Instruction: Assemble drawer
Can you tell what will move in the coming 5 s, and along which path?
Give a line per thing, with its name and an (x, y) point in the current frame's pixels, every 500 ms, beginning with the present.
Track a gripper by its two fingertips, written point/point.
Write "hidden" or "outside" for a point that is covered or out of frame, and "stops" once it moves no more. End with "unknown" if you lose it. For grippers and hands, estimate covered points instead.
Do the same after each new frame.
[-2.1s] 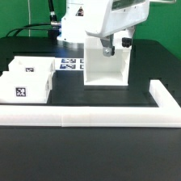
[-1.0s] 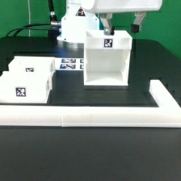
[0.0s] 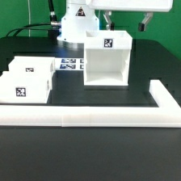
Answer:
white drawer housing: (108, 58) (108, 58) (108, 58) (107, 58) (106, 58) (106, 65) (107, 75) (107, 73) (112, 71) (120, 70) (128, 72)
gripper: (113, 30)/(138, 31) (113, 34)/(139, 34) (114, 41)/(138, 41) (124, 42)/(127, 41) (125, 41)/(126, 41) (125, 47)/(126, 47) (130, 56)/(132, 56) (133, 56)/(135, 56) (137, 55)/(139, 55) (141, 52)/(143, 52) (147, 55)/(147, 55)

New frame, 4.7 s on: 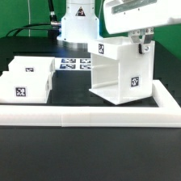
white drawer housing: (122, 69) (133, 73) (141, 78) stops
gripper: (141, 53)/(143, 53) (149, 58)/(150, 58) (153, 67)/(154, 68) (154, 68)/(156, 69) (151, 65)/(162, 69) (137, 44)/(160, 42) (127, 38)/(158, 32) (105, 39)/(139, 33) (78, 43)/(109, 39) (48, 49)/(79, 47) (41, 58)/(70, 56)

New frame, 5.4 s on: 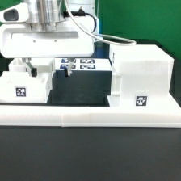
white drawer tray with knob: (24, 87) (24, 87) (24, 87) (25, 86) (28, 79) (32, 73) (37, 72) (44, 77) (55, 82) (68, 86) (75, 88)
gripper: (35, 76)/(63, 76) (34, 86)/(62, 87) (32, 89)/(60, 91) (41, 90)/(51, 90) (45, 90)/(47, 90) (56, 80)/(58, 80) (57, 74)/(59, 74) (62, 79)/(63, 79) (65, 81)/(66, 80) (69, 81)/(69, 81) (80, 84)/(80, 83)

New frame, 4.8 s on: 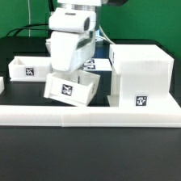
white drawer tray with knob: (72, 88) (79, 90) (76, 91) (65, 91) (51, 90) (59, 93) (68, 93) (72, 94) (77, 95) (83, 96) (89, 96)
gripper: (75, 83)/(75, 83) (80, 84)/(80, 83) (77, 84)/(77, 83) (71, 84)/(72, 83) (56, 84)/(56, 83) (61, 87)/(62, 86) (67, 91)/(68, 90) (79, 91)/(79, 90) (79, 91)/(79, 90) (84, 91)/(85, 90) (86, 91)/(86, 90)

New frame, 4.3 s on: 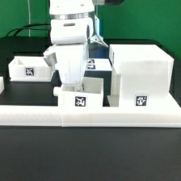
white drawer tray with knob: (80, 96) (86, 96) (92, 96) (98, 96) (98, 96) (98, 96) (97, 96) (98, 96) (98, 97) (99, 97) (101, 97)
gripper: (80, 91)/(80, 91) (86, 90)/(86, 89) (89, 91)/(89, 90) (90, 93)/(90, 92) (91, 93)/(91, 92) (94, 93)/(94, 92) (94, 93)/(94, 92) (94, 93)/(94, 92) (94, 93)/(94, 92) (93, 93)/(93, 92) (95, 92)/(95, 92)

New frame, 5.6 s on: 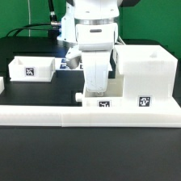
white drawer tray with knob: (104, 98) (104, 98) (104, 98) (104, 98) (104, 98) (106, 97) (109, 97) (121, 97) (132, 97) (136, 97) (136, 97)
gripper: (99, 94)/(99, 93) (98, 95)/(98, 89) (93, 81)/(94, 70) (83, 73)/(84, 62) (69, 84)/(70, 70) (68, 100)/(69, 84) (84, 105)/(84, 90) (89, 106)/(87, 91) (102, 103)/(99, 88) (109, 106)/(104, 90) (86, 97)/(82, 82)

